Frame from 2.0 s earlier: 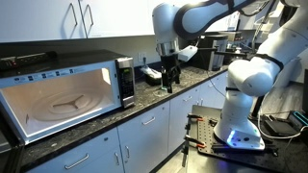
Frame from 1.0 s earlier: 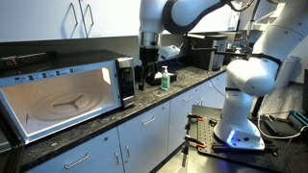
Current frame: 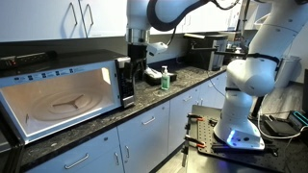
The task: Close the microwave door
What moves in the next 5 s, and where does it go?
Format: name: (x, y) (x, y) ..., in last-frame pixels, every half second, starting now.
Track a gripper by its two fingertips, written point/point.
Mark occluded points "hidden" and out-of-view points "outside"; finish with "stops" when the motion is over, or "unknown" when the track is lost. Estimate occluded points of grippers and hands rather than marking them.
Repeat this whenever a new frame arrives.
gripper: (140, 80)/(130, 87) (115, 77)/(106, 84) (98, 79)/(88, 86) (98, 80)/(87, 87) (76, 94)/(60, 103) (42, 110)/(17, 124) (39, 112)/(14, 126) outside outside outside outside

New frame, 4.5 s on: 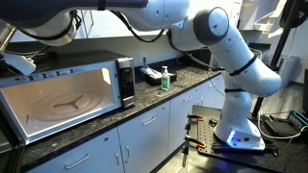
black and steel microwave door: (7, 144) (7, 144) (7, 144) (7, 145) (8, 145) (9, 146) (12, 147) (21, 146) (37, 141) (45, 137) (46, 137)
gripper: outside outside outside outside outside outside outside (8, 112)/(7, 113) (38, 105)/(37, 105) (48, 103)/(48, 104) (49, 101)/(49, 102)

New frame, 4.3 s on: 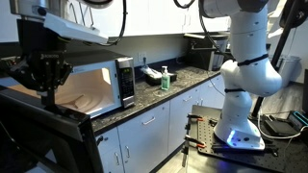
black and steel microwave door: (44, 137) (45, 137) (46, 136) (47, 136) (47, 136) (47, 136) (47, 136) (47, 136) (51, 133) (55, 129) (59, 122)
gripper: (47, 104)/(47, 104) (48, 103)/(48, 103) (56, 96)/(56, 96) (65, 88)/(65, 88) (40, 88)/(40, 88) (23, 113)/(23, 113) (23, 117)/(22, 118) (36, 116)/(36, 117) (55, 115)/(55, 115) (76, 110)/(75, 110) (89, 107)/(89, 108)

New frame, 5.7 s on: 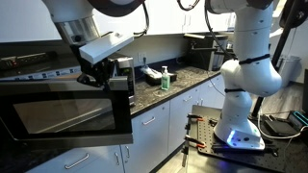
black and steel microwave door: (64, 113) (66, 111) (67, 109) stops
gripper: (106, 91)/(106, 91) (124, 81)/(124, 82) (133, 75)/(132, 75) (130, 72)/(130, 72) (129, 70)/(129, 70) (129, 69)/(129, 69) (129, 69)/(129, 69) (129, 69)/(129, 69) (129, 69)/(129, 69) (130, 70)/(130, 71) (131, 72)/(130, 72)

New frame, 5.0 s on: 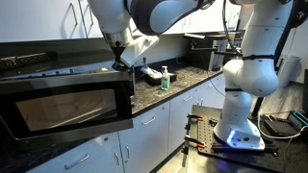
black and steel microwave door: (68, 108) (67, 108) (67, 109) (68, 106) (69, 105) (69, 104) (69, 104) (69, 104) stops
gripper: (131, 72)/(130, 72) (131, 74)/(131, 74) (131, 76)/(131, 76) (130, 72)/(130, 72) (130, 69)/(130, 70) (132, 83)/(132, 84) (128, 76)/(128, 77) (121, 68)/(121, 68) (118, 66)/(118, 66) stops

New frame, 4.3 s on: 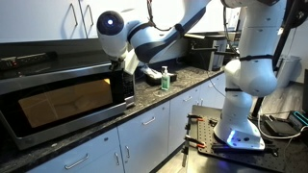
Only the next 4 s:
gripper: (118, 65)/(118, 65) (118, 64)/(118, 64) (117, 65)/(117, 65) (118, 83)/(118, 83) (137, 89)/(137, 89) (156, 91)/(156, 91) (164, 90)/(164, 90) (161, 86)/(161, 91) (153, 84)/(151, 94)

